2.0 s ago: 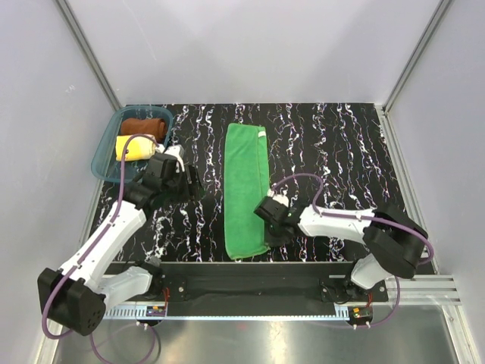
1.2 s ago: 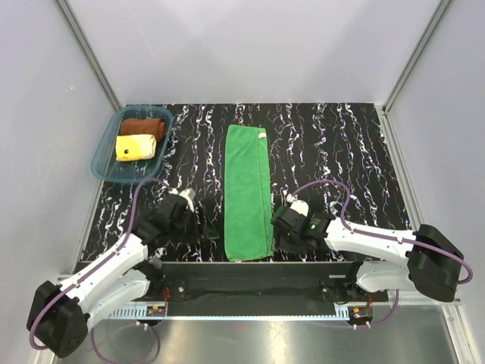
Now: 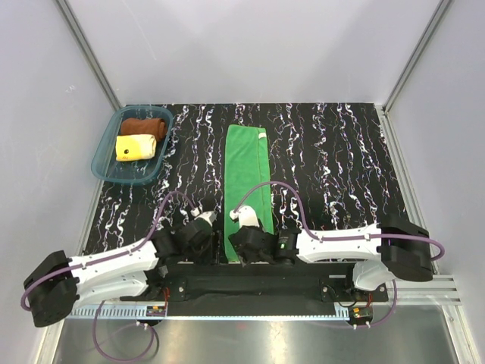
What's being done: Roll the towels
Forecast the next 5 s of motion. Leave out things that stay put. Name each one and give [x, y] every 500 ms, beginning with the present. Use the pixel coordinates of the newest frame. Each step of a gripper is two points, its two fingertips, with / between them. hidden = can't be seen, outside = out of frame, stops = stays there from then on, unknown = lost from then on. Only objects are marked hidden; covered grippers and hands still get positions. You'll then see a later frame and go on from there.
green towel: [248, 193] [247, 193] [244, 193] [242, 193] [239, 193] [238, 194] [238, 193] [238, 192] stops
robot's left gripper: [217, 261]/[227, 261] [207, 264]/[218, 263] [206, 258]/[217, 257] [184, 240]/[195, 237] [166, 239]/[176, 235] [167, 237]/[177, 233] [167, 237]/[178, 233] [169, 237]/[180, 233] [181, 237]/[192, 233] [185, 236]/[196, 233] [179, 232]/[192, 229]
robot's right gripper: [238, 254]/[253, 244] [238, 265]/[252, 253] [229, 258]/[237, 252] [219, 263]/[231, 252] [217, 262]/[222, 257] [219, 261]/[222, 258] [232, 248]/[232, 248] [217, 242]/[217, 242] [224, 227]/[224, 227] [228, 204]/[239, 202] [233, 222]/[246, 211]

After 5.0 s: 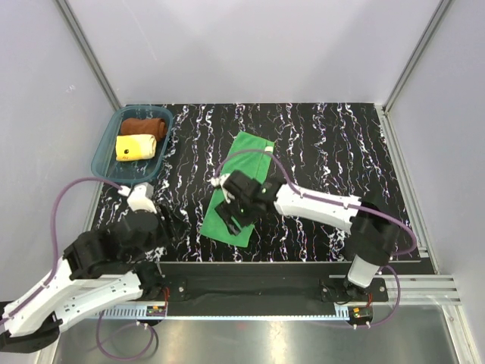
green towel: [238, 190] [238, 190] [236, 191] [235, 199] [236, 196] [236, 192] [237, 191] [239, 190] stops
robot's left gripper: [172, 228]/[187, 224] [150, 219]/[168, 215] [153, 218]/[172, 215] [164, 210]/[187, 204] [188, 207]/[205, 202] [203, 206]/[217, 202] [211, 208]/[221, 205] [213, 208]/[223, 208] [215, 213]/[226, 211] [213, 214]/[225, 210] [213, 192]/[229, 189]
robot's right gripper: [230, 232]/[245, 219] [223, 247]/[238, 231] [225, 238]/[228, 235] [228, 243]/[230, 242] [229, 237]/[231, 236] [229, 227]/[231, 227] [233, 222]/[236, 223] [228, 212]/[233, 213] [230, 213]/[236, 214] [240, 199]/[252, 197] [231, 219]/[243, 208]

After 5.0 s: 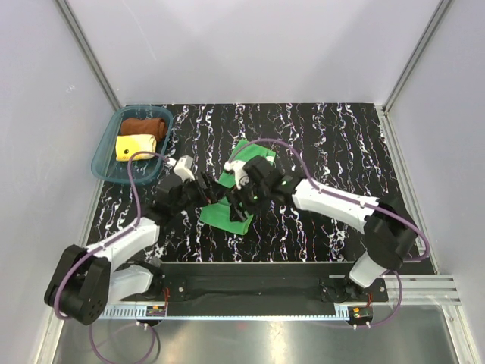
green towel: [239, 187] [239, 187] [239, 187] [240, 185] [237, 188] [233, 193] [229, 198] [227, 200] [229, 199] stops
robot's left gripper: [213, 192]/[229, 189] [207, 186]/[222, 183] [192, 187]/[208, 182] [171, 180]/[188, 173] [171, 184]/[188, 175] [169, 187]/[188, 178] [169, 187]/[187, 177] [186, 194]/[199, 188] [201, 200]/[212, 197] [205, 204]/[216, 201] [210, 208]/[221, 204]
robot's right gripper: [231, 219]/[243, 209] [233, 222]/[245, 211] [226, 237]/[239, 220] [230, 231]/[244, 214] [234, 220]/[238, 215] [225, 239]/[228, 234] [225, 233]/[228, 231] [229, 224]/[232, 224] [225, 216]/[228, 216] [229, 214]/[232, 214] [228, 208]/[240, 206]

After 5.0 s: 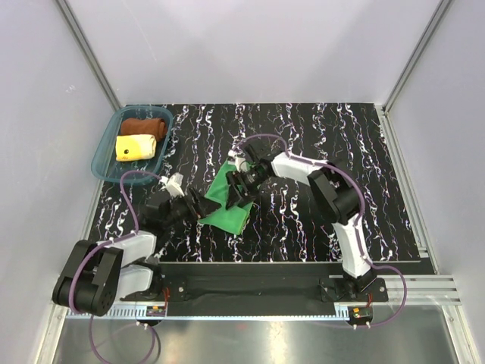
green towel: [230, 196] [229, 195] [229, 195] [228, 194] [225, 198] [224, 199] [224, 199] [224, 199] [224, 199] [223, 203] [223, 203]
robot's left gripper: [209, 208]/[221, 204] [204, 193]/[217, 189] [177, 189]/[192, 180] [173, 194]/[188, 184] [171, 195]/[186, 184] [170, 191]/[185, 181] [147, 190]/[165, 177] [135, 196]/[155, 181] [140, 198]/[160, 183] [145, 195]/[164, 181] [174, 202]/[188, 192]
robot's right gripper: [227, 209]/[239, 207] [229, 219]/[245, 205] [228, 230]/[243, 212] [226, 228]/[238, 212] [225, 230]/[233, 220] [227, 220]/[235, 214] [215, 227]/[231, 207] [216, 232]/[229, 212] [220, 225]/[223, 220] [220, 223]/[223, 220] [221, 215]/[223, 215]

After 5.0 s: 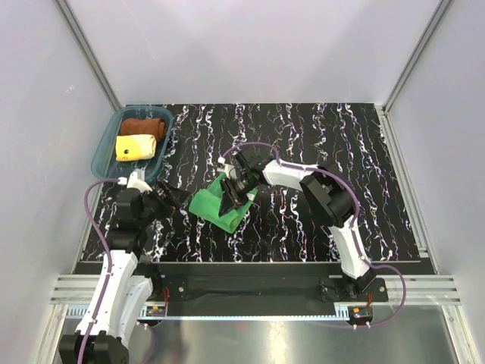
robot's left gripper: [175, 202]/[189, 192] [187, 194]/[199, 187] [205, 204]/[218, 199] [205, 204]/[218, 198] [211, 183]/[224, 177] [158, 175]/[175, 161] [146, 196]/[166, 183] [146, 197]/[166, 184] [148, 197]/[167, 184] [149, 196]/[168, 183] [160, 195]/[176, 183]
robot's right gripper: [221, 216]/[223, 216] [217, 219]/[219, 220] [217, 221]/[220, 222] [225, 218]/[237, 218] [239, 204]/[255, 193] [223, 227]/[237, 208] [215, 238]/[224, 217] [217, 232]/[225, 215] [222, 218]/[224, 214] [220, 213]/[223, 210] [221, 211]/[223, 210]

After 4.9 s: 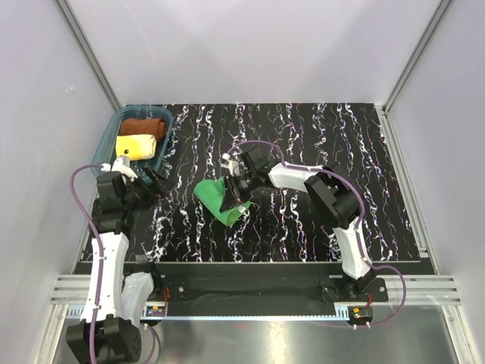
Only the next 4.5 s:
green towel: [222, 202] [224, 199] [226, 196] [229, 193] [237, 191] [242, 189] [241, 185] [239, 181] stops
robot's left gripper: [158, 196]/[175, 183] [192, 194]/[207, 184] [206, 192]/[221, 184] [211, 186]/[227, 180] [223, 179]/[242, 175] [225, 179]/[244, 175] [219, 169]/[239, 163] [218, 190]/[236, 185] [213, 182]/[230, 177] [205, 183]/[222, 177]
robot's right gripper: [222, 211]/[224, 211] [224, 207]/[226, 207] [226, 203]/[228, 205] [240, 195]/[250, 197] [244, 187]/[249, 187] [242, 197]/[245, 197] [245, 194]/[248, 194] [242, 176]/[245, 177] [231, 169]/[234, 169] [225, 180]/[227, 181]

